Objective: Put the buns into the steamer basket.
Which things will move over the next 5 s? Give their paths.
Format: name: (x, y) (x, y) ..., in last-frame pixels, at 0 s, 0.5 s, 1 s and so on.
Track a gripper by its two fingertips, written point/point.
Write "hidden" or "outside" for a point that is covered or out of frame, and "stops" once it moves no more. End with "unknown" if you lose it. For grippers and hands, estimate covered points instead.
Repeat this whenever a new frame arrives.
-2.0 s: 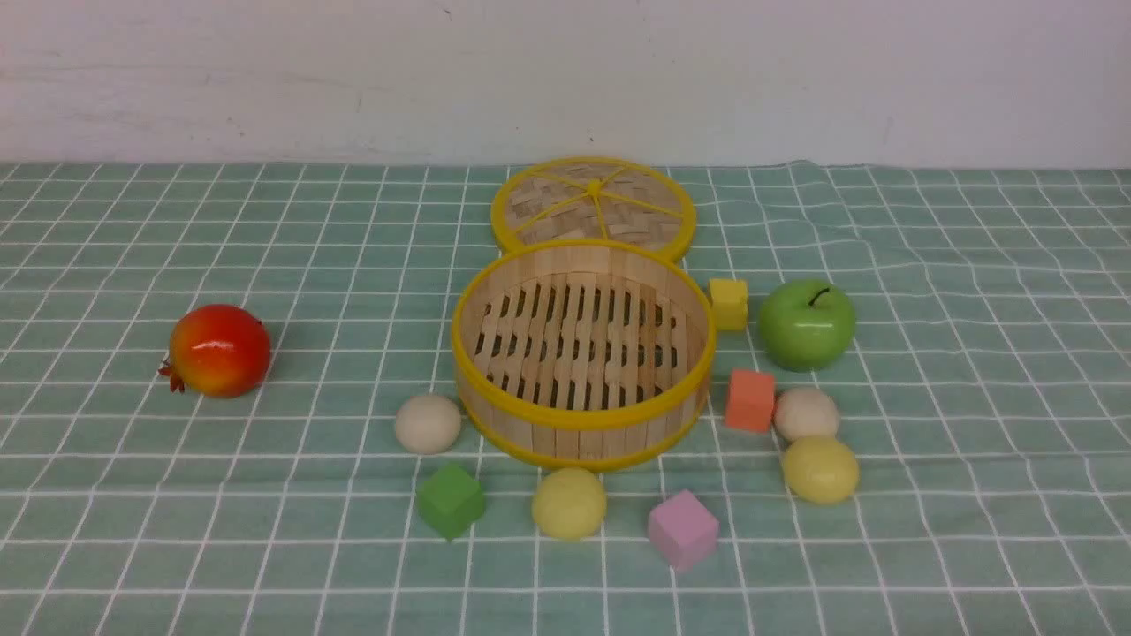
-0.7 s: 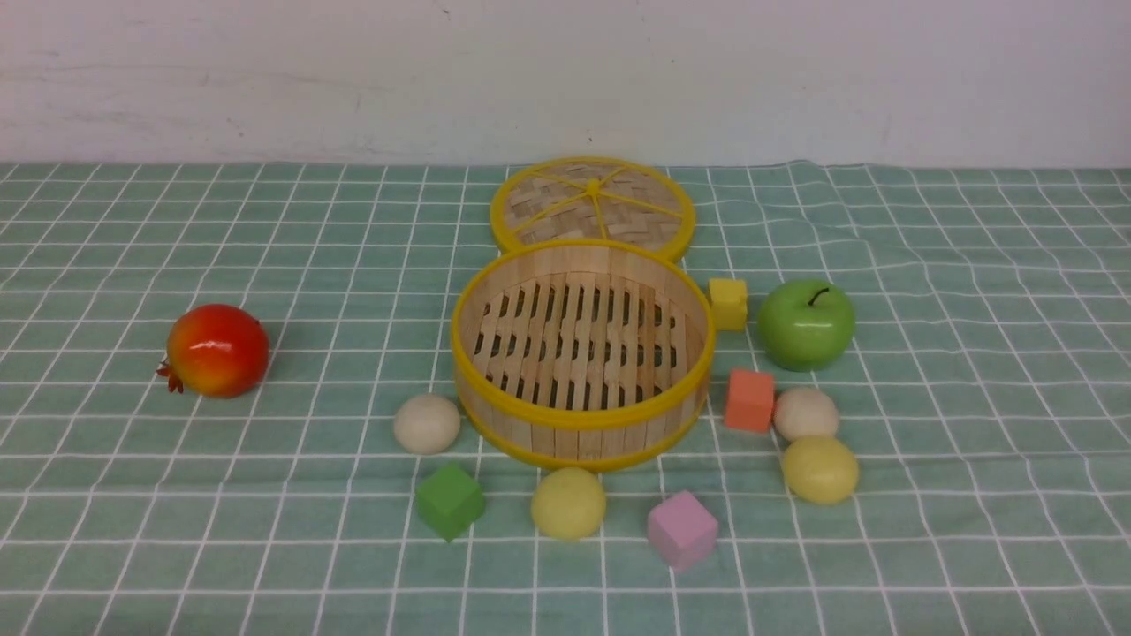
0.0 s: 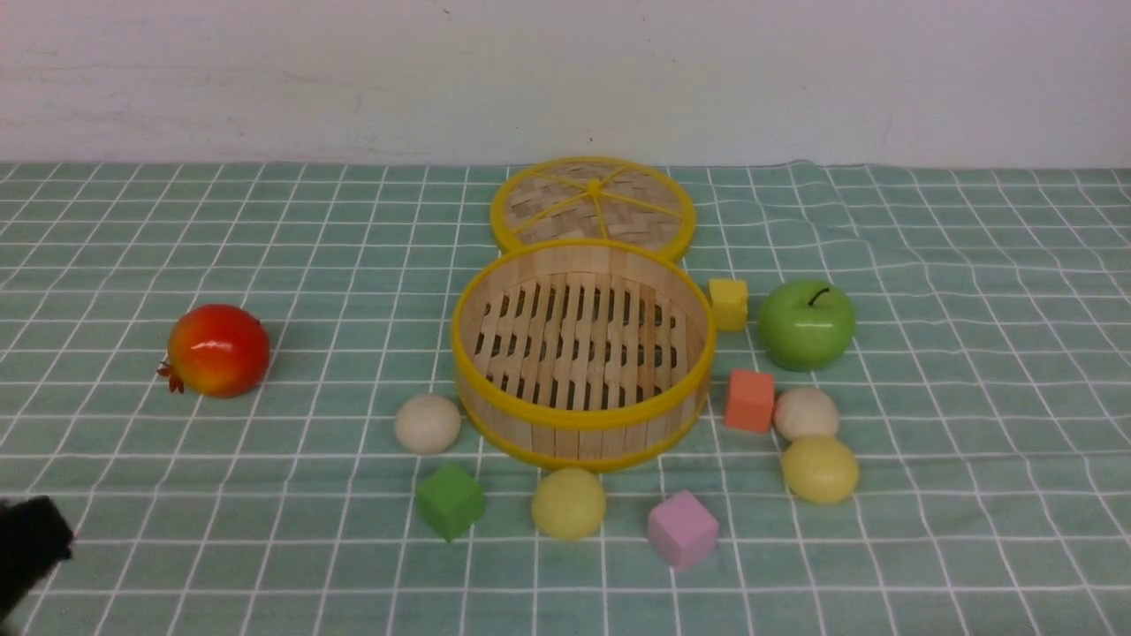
white bun: (428, 424) (428, 424) (428, 424) (428, 424) (428, 424) (382, 408) (525, 316) (498, 329) hidden hidden hidden
robot's left gripper: (35, 528)/(46, 523) (316, 471)/(318, 471) (432, 411)/(432, 411) (402, 382)/(430, 395) (415, 401)/(443, 415) (394, 395)/(395, 395) (524, 303)/(524, 303) (483, 301)/(521, 314) (544, 503)/(561, 512) (537, 467)/(579, 484) (551, 480)/(594, 496)

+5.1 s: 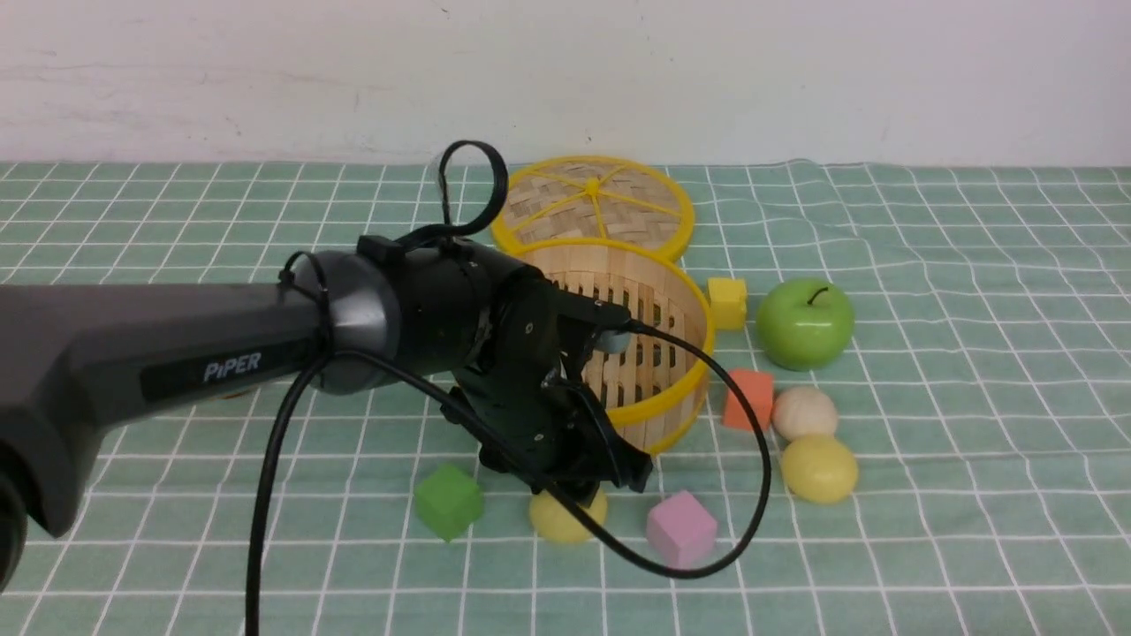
yellow bun: (567, 509) (570, 490) (593, 374) (571, 375) stops
robot's left gripper: (551, 482)/(593, 498) (560, 498)/(560, 498) (607, 300)/(607, 300) (555, 341)/(589, 352) (512, 132)/(543, 135) (232, 424)/(232, 424) (194, 543)/(194, 543) (194, 544)/(194, 544) stops
robot's right gripper: outside outside outside outside outside outside outside outside (1104, 577)/(1122, 575) (858, 437)/(890, 431) (795, 460)/(832, 453)

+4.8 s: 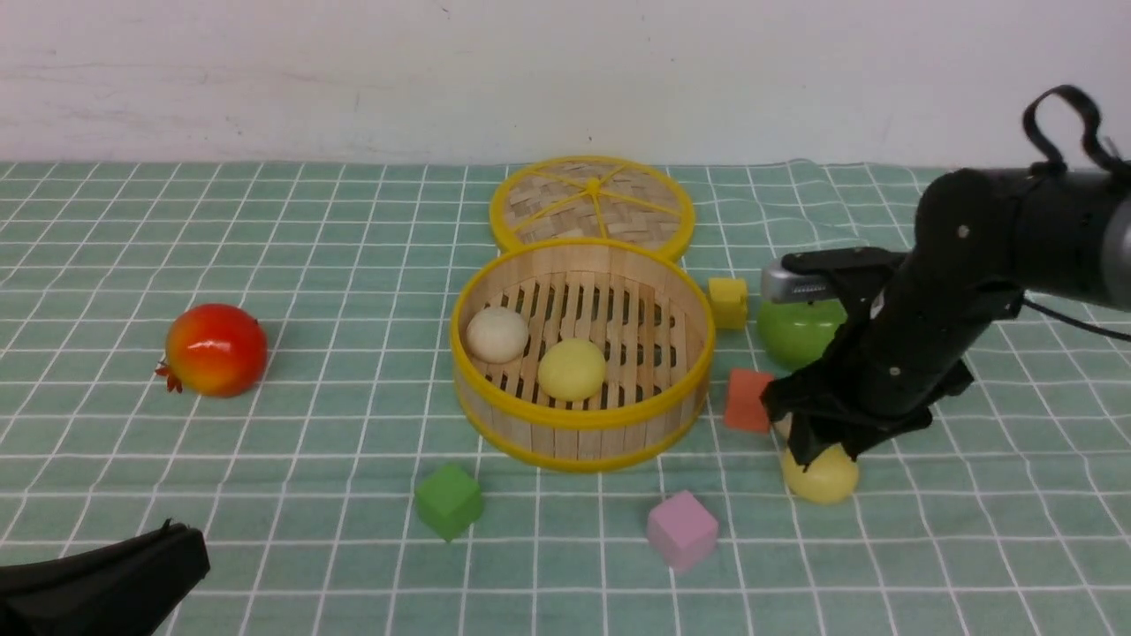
yellow bun: (820, 470) (823, 470) (717, 394) (653, 349) stops
white bun: (806, 417) (806, 417) (806, 417) (806, 417) (806, 417) (806, 417) (806, 417) (784, 388) (676, 280) (611, 291) (586, 298)
robot's right gripper: (793, 453)/(840, 446) (815, 454)/(825, 452) (681, 282)/(685, 280) (645, 341)/(659, 334) (726, 294)/(792, 258) (774, 385)/(831, 372) (780, 395)/(822, 387) (801, 381)/(810, 379) (623, 226)/(627, 225) (562, 284)/(598, 272) (781, 179)/(844, 155)

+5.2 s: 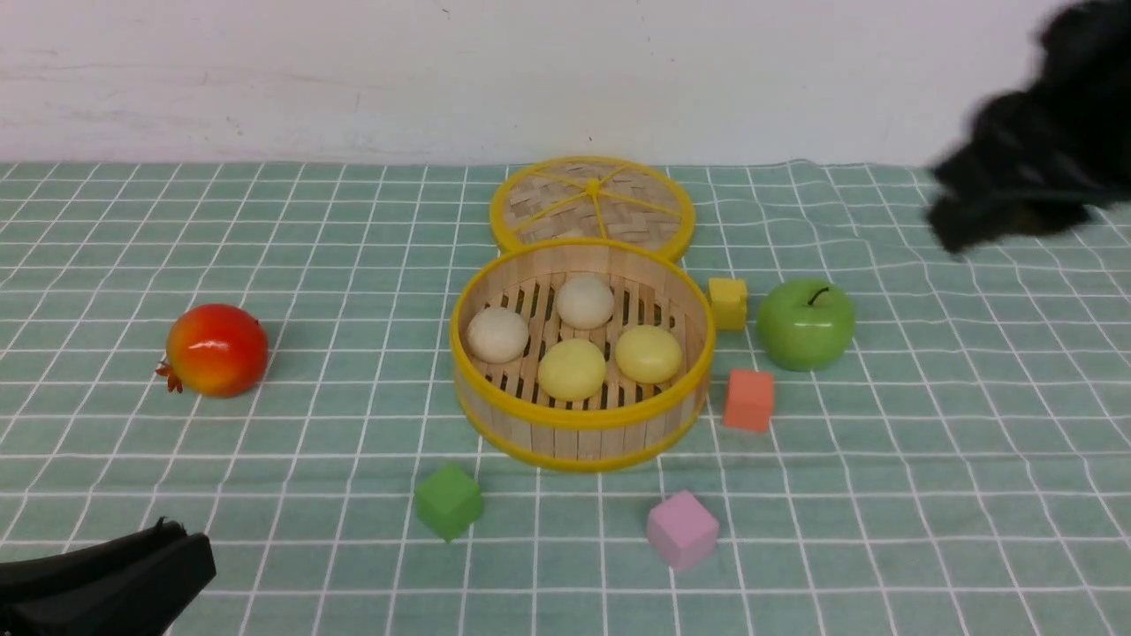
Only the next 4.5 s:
robot's left gripper: (185, 548)/(205, 558) (184, 547)/(206, 558) (183, 547)/(207, 559) (183, 549)/(208, 562) (182, 550)/(210, 564) (38, 540)/(73, 546) outside outside stops
robot's right gripper: (931, 217)/(971, 203) outside outside outside stops

